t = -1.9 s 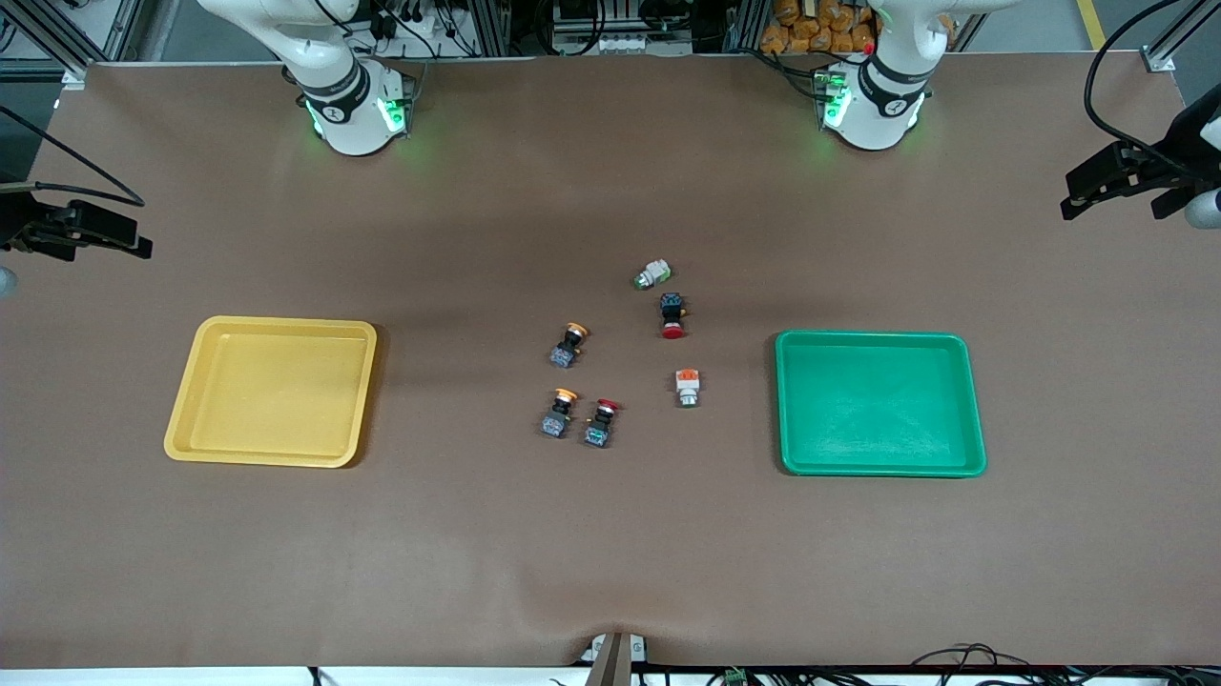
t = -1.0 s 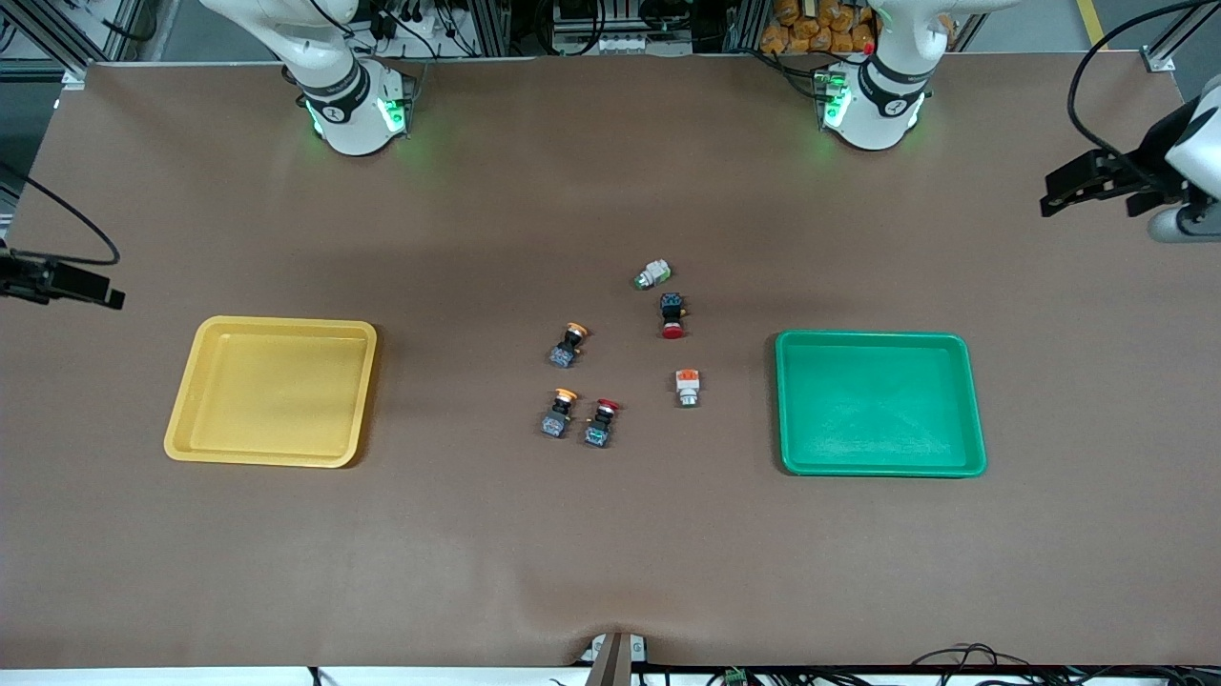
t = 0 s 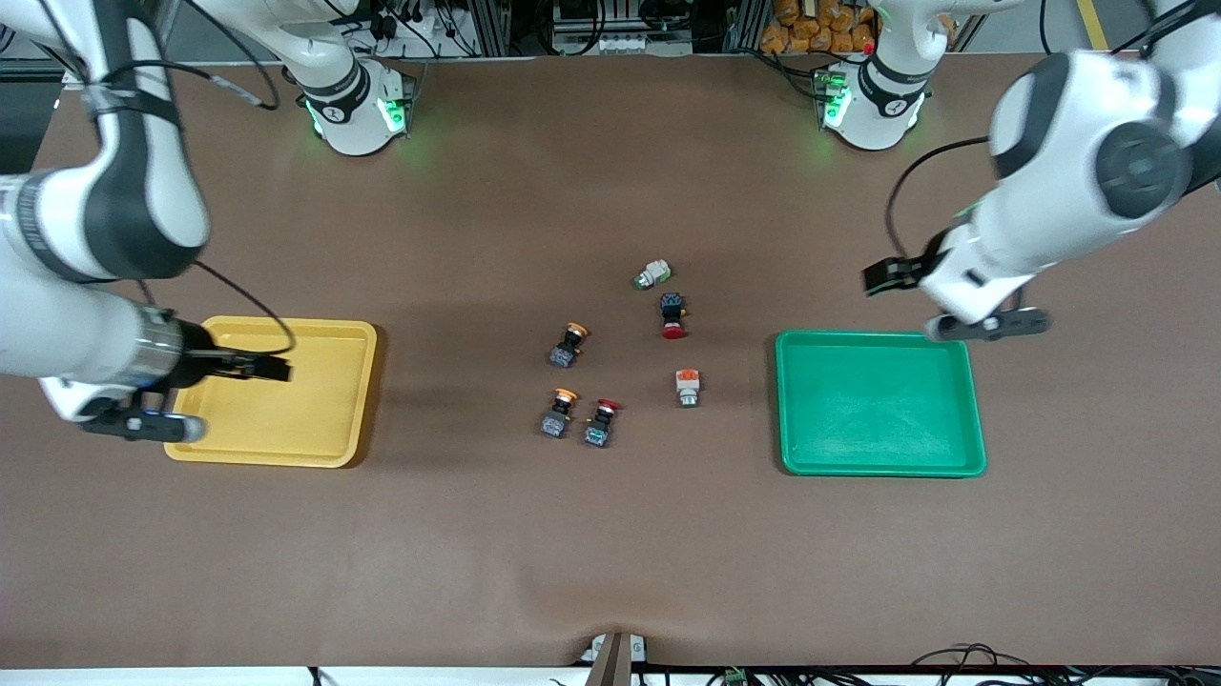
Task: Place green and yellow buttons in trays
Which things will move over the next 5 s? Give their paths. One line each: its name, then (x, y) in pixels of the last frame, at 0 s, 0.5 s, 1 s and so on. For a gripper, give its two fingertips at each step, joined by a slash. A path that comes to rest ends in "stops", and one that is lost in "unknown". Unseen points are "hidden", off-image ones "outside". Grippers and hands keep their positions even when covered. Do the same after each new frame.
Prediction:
yellow-capped push button: (568, 345) (568, 345) (568, 345) (568, 345) (568, 345) (568, 345) (568, 345) (569, 344) (552, 345) (507, 354) (432, 365)
robot's left gripper: (872, 291)/(935, 284) (799, 330)/(855, 321) (748, 351)/(801, 341) (698, 362)/(746, 351) (676, 374)/(723, 366) (671, 387)/(716, 381) (674, 385)/(710, 380) (686, 395)/(707, 392) (740, 391)/(762, 386) (794, 390)/(815, 386) (812, 392)/(834, 389)
robot's right gripper: (228, 367)/(288, 373) (327, 347)/(387, 359) (396, 318)/(455, 335) (460, 331)/(514, 350) (524, 347)/(573, 363) (524, 351)/(570, 365) (535, 337)/(577, 357) (547, 326)/(587, 348) (563, 332)/(581, 342) (545, 348)/(560, 355) (436, 351)/(453, 358)

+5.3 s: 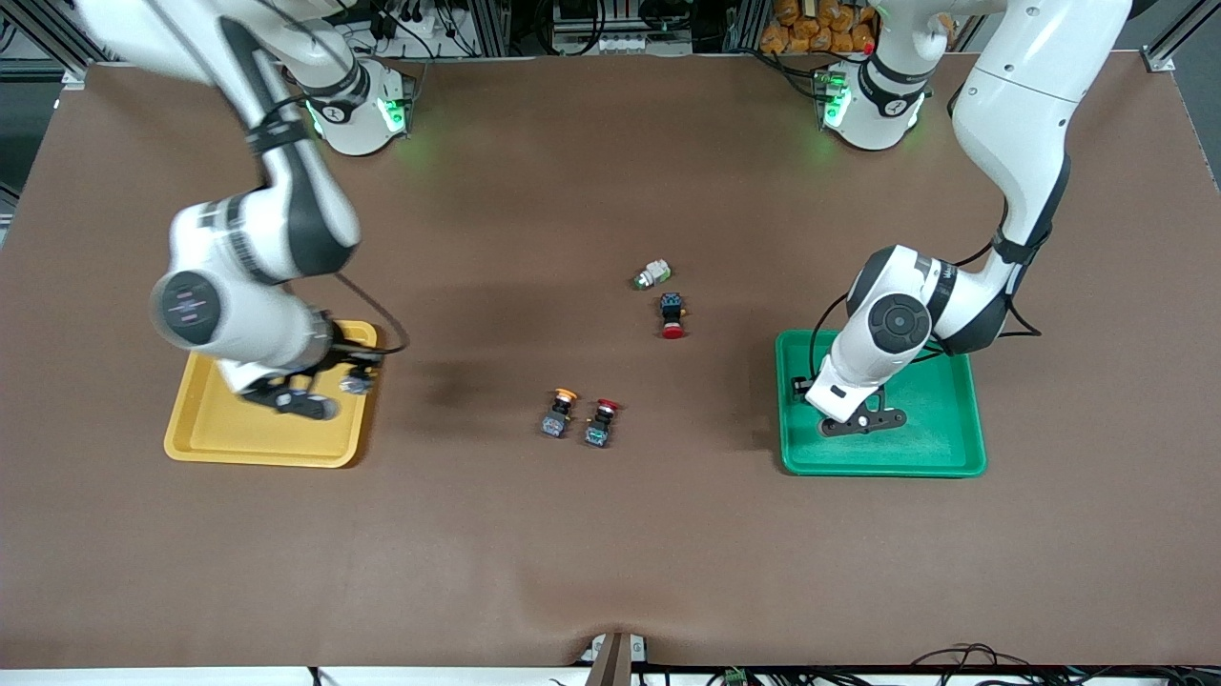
yellow-capped push button: (359, 373) (260, 389) (235, 392) (244, 387) hidden hidden hidden (244, 387) stops
robot's left gripper: (809, 393)/(840, 388) (774, 387)/(824, 379) (690, 336)/(738, 323) (665, 288)/(714, 277) (628, 257)/(676, 249) (625, 273)/(670, 261) (631, 281)/(674, 266) (632, 280)/(670, 266) (642, 281)/(674, 268) (672, 292)/(707, 281) (752, 337)/(790, 330)
robot's right gripper: (357, 355)/(376, 359) (234, 378)/(251, 378) (222, 386)/(240, 385) (225, 391)/(268, 388) (252, 394)/(296, 395) (347, 389)/(397, 398) (430, 383)/(478, 402) (495, 398)/(538, 422) (514, 404)/(557, 426) (531, 398)/(573, 419) (540, 398)/(581, 418)

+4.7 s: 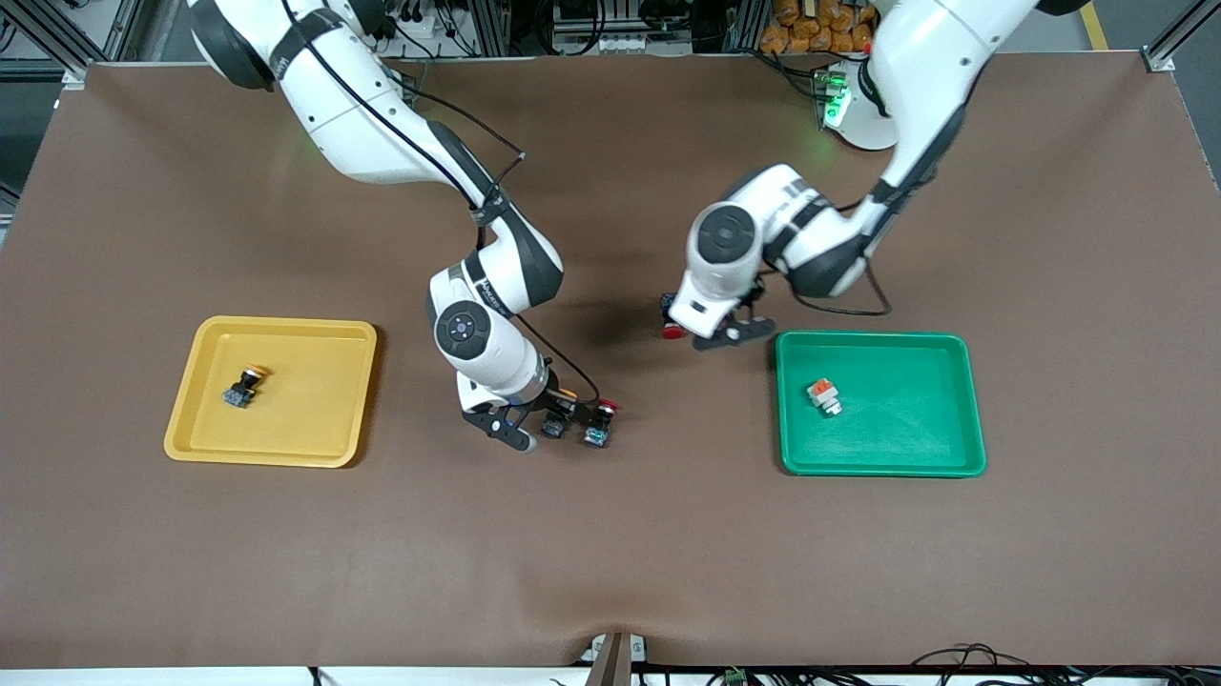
yellow-capped push button: (559, 412) (548, 417) (536, 422) (525, 427) (375, 402) (298, 393) (276, 383) stops
robot's left gripper: (701, 310)/(737, 301) (798, 360)/(836, 355) (853, 385)/(892, 382) (859, 395)/(898, 392) (872, 410)/(925, 405) (897, 418)/(953, 414) (908, 402)/(969, 401) (971, 348)/(1042, 348) (1023, 277)/(1104, 274) (1090, 187)/(1180, 183) (1097, 201)/(1189, 202)
robot's right gripper: (539, 398)/(580, 419) (539, 400)/(581, 420) (546, 410)/(570, 420) (519, 424)/(538, 433) (370, 400)/(391, 411) (254, 382)/(278, 394) (220, 376)/(268, 395) (173, 341)/(229, 349) (108, 260)/(177, 258) (100, 218)/(174, 212) (105, 223)/(179, 218)

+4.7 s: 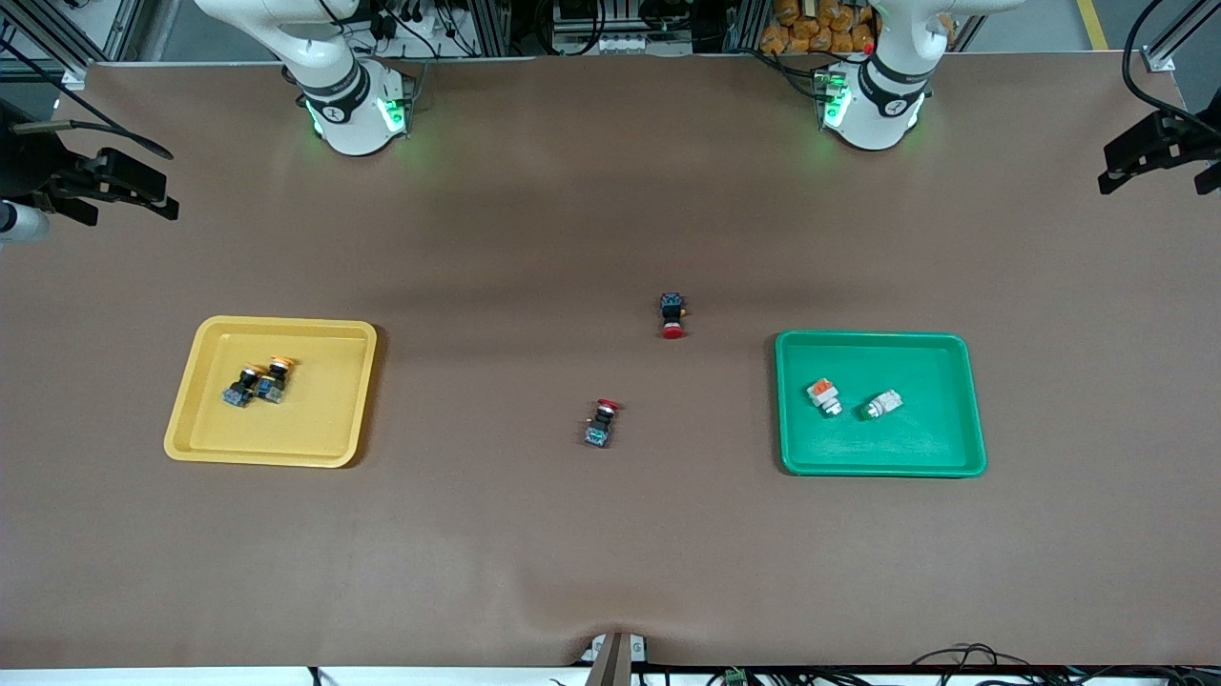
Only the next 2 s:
robot's left gripper: (1103, 189)/(1194, 185) (1098, 203)/(1190, 206) (1099, 204)/(1192, 208) (1099, 211)/(1189, 212) (1092, 212)/(1180, 211)

